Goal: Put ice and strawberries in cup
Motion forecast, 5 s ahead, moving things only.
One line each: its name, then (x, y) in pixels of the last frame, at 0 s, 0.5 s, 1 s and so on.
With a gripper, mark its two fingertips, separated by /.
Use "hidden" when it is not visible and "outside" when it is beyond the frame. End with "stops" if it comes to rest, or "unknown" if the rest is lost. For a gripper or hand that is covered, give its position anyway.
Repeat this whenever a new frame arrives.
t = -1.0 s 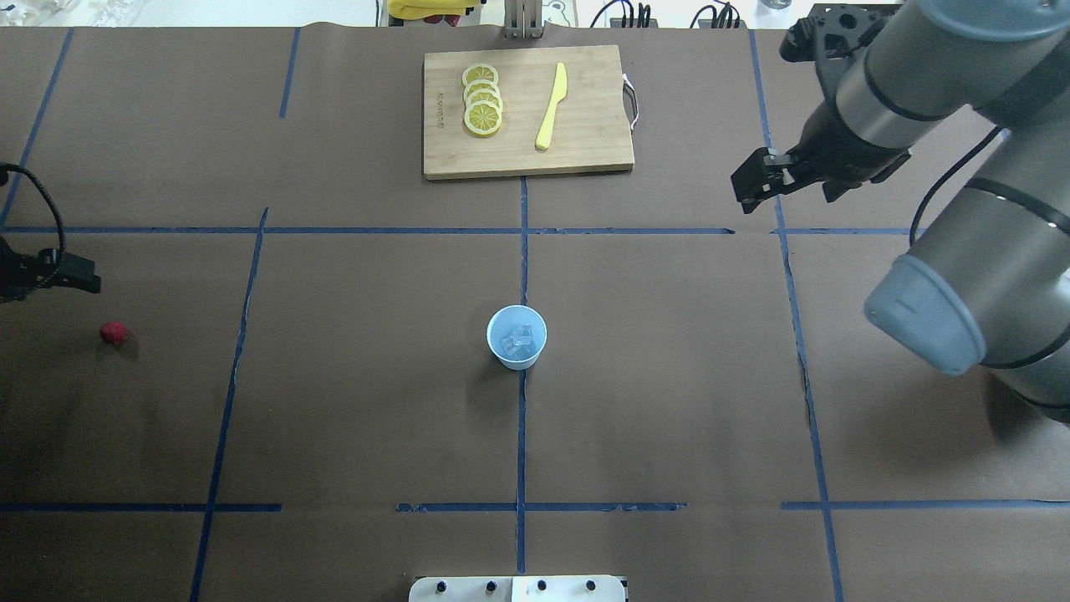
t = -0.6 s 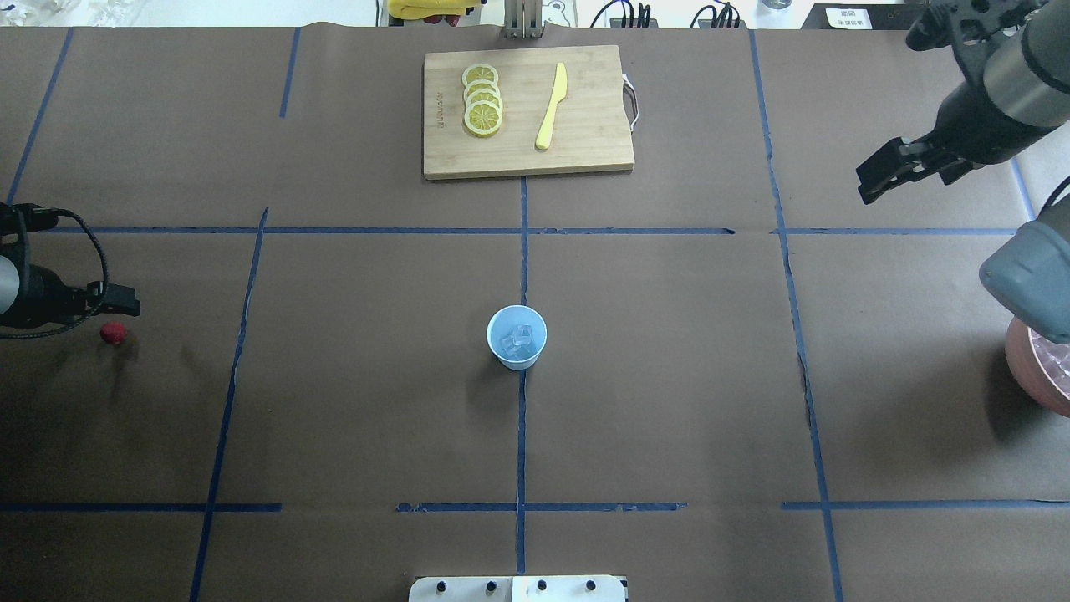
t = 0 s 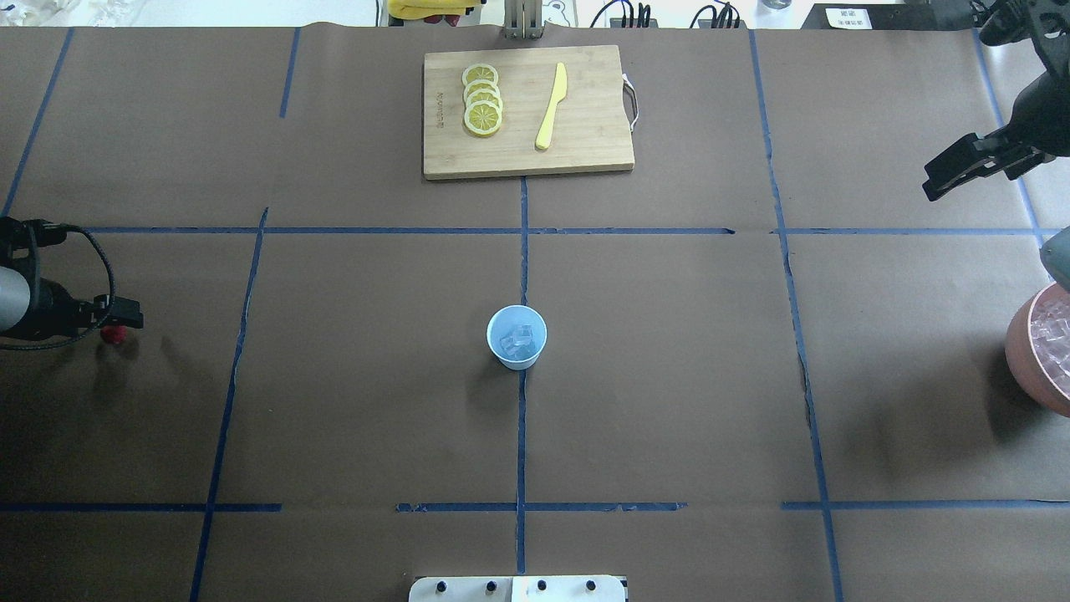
red strawberry: (114, 333) (115, 334) (118, 335) (128, 322) (278, 303) (385, 302) (480, 306) (520, 311) (518, 320) (515, 340) (515, 351)
robot's left gripper: (80, 329)/(141, 322) (88, 331)/(141, 324) (106, 330)/(131, 326) (124, 317)/(146, 314) (262, 290)/(286, 283) (419, 326)/(444, 319) (497, 313)/(519, 307) (511, 315)/(533, 310) (505, 322)/(527, 316) (501, 345)/(530, 338) (477, 343)/(544, 328)
robot's right gripper: (929, 194)/(1003, 174) (933, 194)/(1007, 174) (939, 195)/(1012, 178) (954, 193)/(1028, 177) (984, 196)/(1059, 182) (1032, 200)/outside outside outside stops

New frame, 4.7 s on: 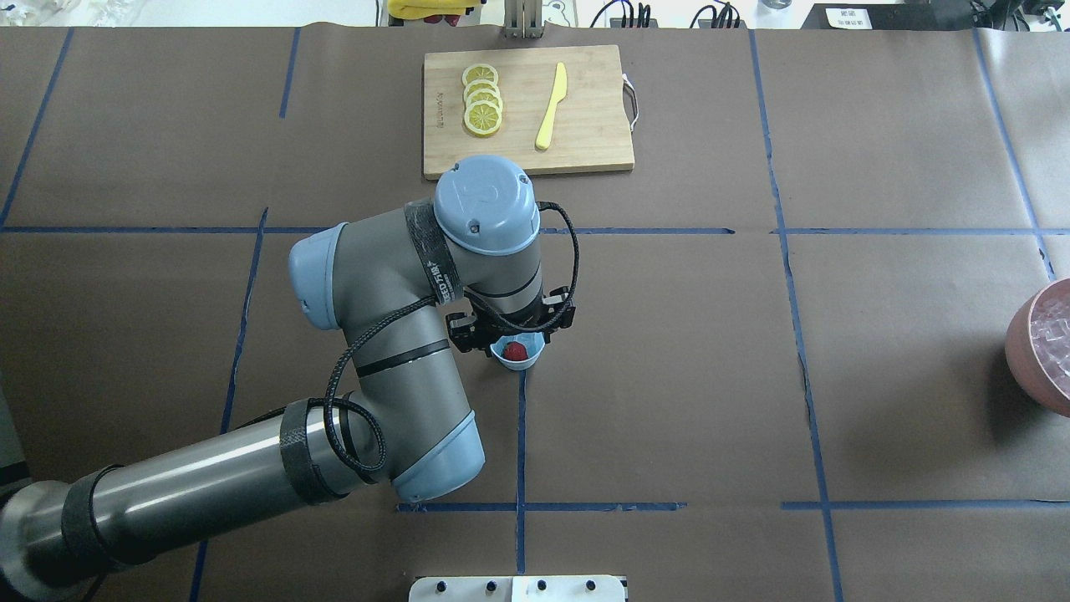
robot's left gripper: (493, 350)/(541, 340) (456, 321)/(526, 309) (327, 278)/(400, 277) (189, 219)/(264, 232) (21, 175)/(96, 194) outside outside outside outside outside outside

